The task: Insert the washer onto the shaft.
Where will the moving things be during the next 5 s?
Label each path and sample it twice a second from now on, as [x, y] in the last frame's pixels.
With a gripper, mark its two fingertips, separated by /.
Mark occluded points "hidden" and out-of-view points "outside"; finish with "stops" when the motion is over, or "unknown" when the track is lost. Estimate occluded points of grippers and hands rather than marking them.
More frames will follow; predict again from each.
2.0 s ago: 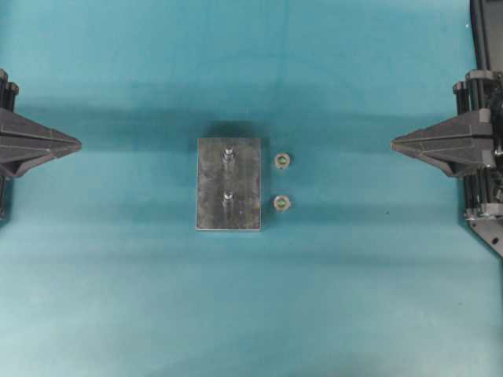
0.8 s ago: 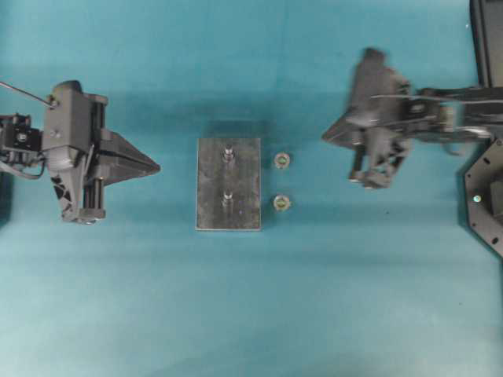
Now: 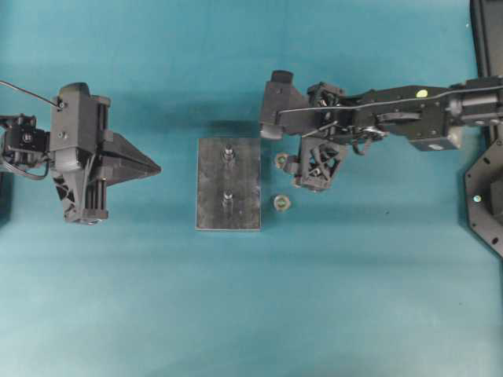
metal washer: [282, 160] [282, 160] [282, 162] [281, 158] [247, 145] [228, 146] [227, 147] [228, 148] [228, 150] stops
robot's right gripper: [285, 167]/[292, 129] [281, 175]/[287, 139] [282, 170]/[285, 149] [284, 160]/[287, 144] [246, 145]/[248, 128] [229, 156]/[230, 138] [229, 149]/[231, 132] [231, 152]/[233, 135] [231, 154]/[233, 137] [228, 167]/[233, 131] [247, 167]/[252, 132]

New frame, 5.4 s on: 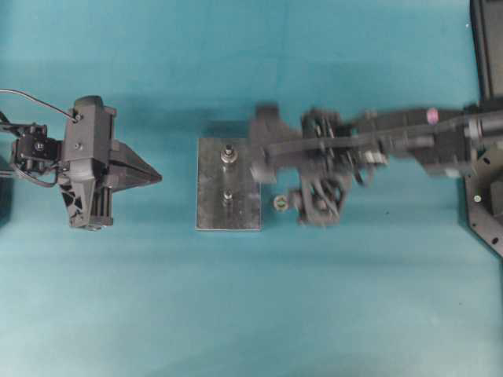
metal washer: [282, 203] [282, 203] [282, 203] [270, 198] [243, 190] [230, 192] [228, 194] [228, 196] stops
robot's right gripper: [290, 200]/[291, 164] [286, 215]/[286, 182] [282, 213]/[282, 186] [281, 196]/[283, 181] [242, 194]/[244, 178] [229, 197]/[231, 180] [229, 199]/[230, 183] [229, 217]/[229, 185] [231, 202]/[233, 173] [229, 216]/[230, 186] [236, 214]/[237, 183]

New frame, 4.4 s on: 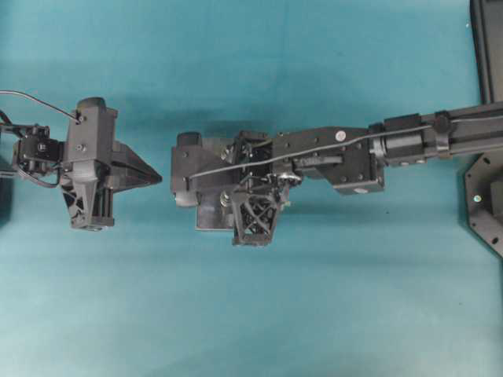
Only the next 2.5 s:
robot's left gripper: [162, 171]/[161, 173] [162, 171]/[162, 173] [160, 171]/[160, 172] [148, 169]/[148, 171] [149, 178]/[149, 180] [149, 178]/[149, 180]
robot's right gripper: [230, 219]/[230, 190] [231, 208]/[232, 178] [266, 204]/[267, 171] [293, 201]/[295, 169] [297, 199]/[299, 168] [299, 200]/[301, 168]

